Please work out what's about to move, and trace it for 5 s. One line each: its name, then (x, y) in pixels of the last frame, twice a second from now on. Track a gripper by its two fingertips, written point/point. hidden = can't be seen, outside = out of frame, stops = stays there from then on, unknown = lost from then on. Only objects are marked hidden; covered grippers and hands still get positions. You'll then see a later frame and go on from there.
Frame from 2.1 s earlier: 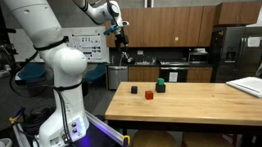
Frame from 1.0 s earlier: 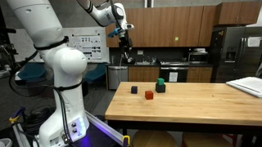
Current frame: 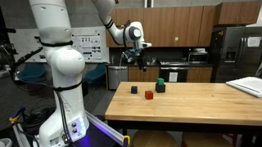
green cube: (160, 82) (160, 82) (160, 82) (160, 82) (160, 82) (160, 81) (158, 80) (151, 79) (146, 82) (142, 83) (140, 85)
gripper: (145, 72)/(141, 71) (152, 75)/(148, 73) (157, 75)/(153, 73) (161, 78)/(156, 76) (163, 79)/(157, 78) (161, 82)/(158, 81) (159, 81)/(156, 80) (152, 80)/(149, 80) (146, 83)/(144, 82) (143, 84)/(140, 83) (142, 84)/(138, 82)

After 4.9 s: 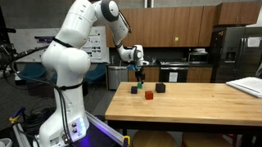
gripper: (142, 84)/(138, 82) (141, 84)/(136, 82) (138, 86)/(132, 84) (142, 86)/(134, 85) (141, 85)/(131, 84) (138, 86)/(128, 85) (138, 87)/(128, 86) (138, 89)/(128, 88) (137, 89)/(132, 89) (139, 90)/(134, 89) (141, 89)/(136, 88)

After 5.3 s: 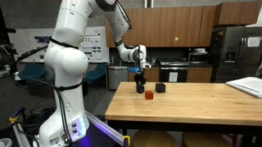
dark blue cube: (140, 89) (142, 89) (143, 89) (145, 89) (145, 89) stops
gripper: (142, 89)/(138, 87) (144, 88)/(142, 86) (144, 88)/(143, 86) (144, 89)/(143, 86) (144, 89)/(143, 87) (145, 90)/(144, 87) (146, 90)/(145, 88) (148, 91)/(145, 87) (151, 87)/(147, 84) (155, 83)/(151, 80) (159, 81)/(155, 78)

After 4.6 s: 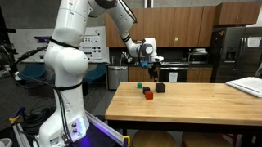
large black cube: (160, 88) (160, 88) (160, 88) (160, 88) (160, 88) (160, 88) (158, 87) (155, 84) (151, 82) (147, 81) (146, 82)
gripper: (156, 82)/(152, 79) (159, 82)/(156, 79) (161, 83)/(157, 80) (162, 85)/(158, 82) (161, 87)/(157, 85) (161, 88)/(158, 86) (158, 86)/(155, 84) (155, 84)/(152, 82) (151, 82)/(149, 80) (146, 81)/(144, 79) (143, 82)/(141, 81)

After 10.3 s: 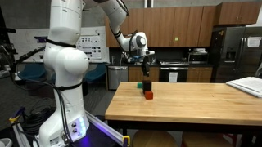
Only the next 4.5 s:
gripper: (148, 77)/(145, 76) (143, 78)/(140, 77) (141, 80)/(140, 79) (142, 82)/(141, 81) (141, 84)/(141, 83) (140, 84)/(140, 84) (138, 84)/(139, 83) (137, 85)/(138, 84) (137, 86)/(139, 85) (138, 88)/(139, 87)

